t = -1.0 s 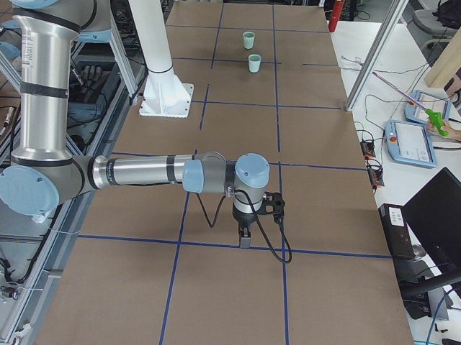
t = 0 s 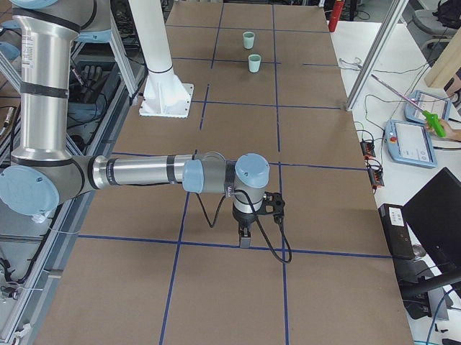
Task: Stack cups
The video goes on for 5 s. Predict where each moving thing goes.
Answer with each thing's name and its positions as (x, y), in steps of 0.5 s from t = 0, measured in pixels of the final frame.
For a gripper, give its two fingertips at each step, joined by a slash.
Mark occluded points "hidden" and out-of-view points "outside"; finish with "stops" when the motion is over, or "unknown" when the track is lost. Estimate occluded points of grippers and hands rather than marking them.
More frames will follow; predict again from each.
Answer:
mint green cup: (249, 40) (249, 40) (249, 40) (249, 40) (249, 40) (249, 40) (249, 40) (249, 40) (257, 27) (261, 26) (259, 39)
right gripper: outside outside outside outside (247, 29)/(247, 25) (247, 31)/(247, 27) (248, 34)/(248, 31) (248, 36)/(248, 34) (256, 22)/(255, 21) (260, 20)/(258, 19) (257, 34)/(256, 33)

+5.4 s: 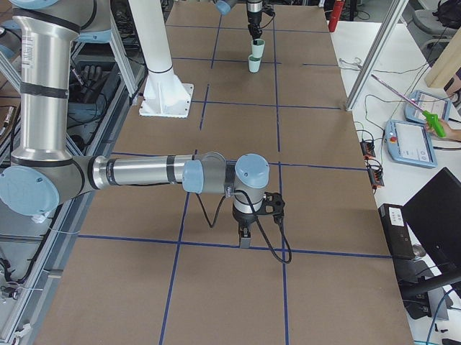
mint green cup: (258, 48) (257, 52) (256, 56) (255, 60) stops
right gripper: (256, 45)/(254, 43) (256, 46)/(253, 43) (257, 46)/(252, 42) (257, 47)/(251, 42) (265, 23)/(262, 18) outside outside outside outside outside outside

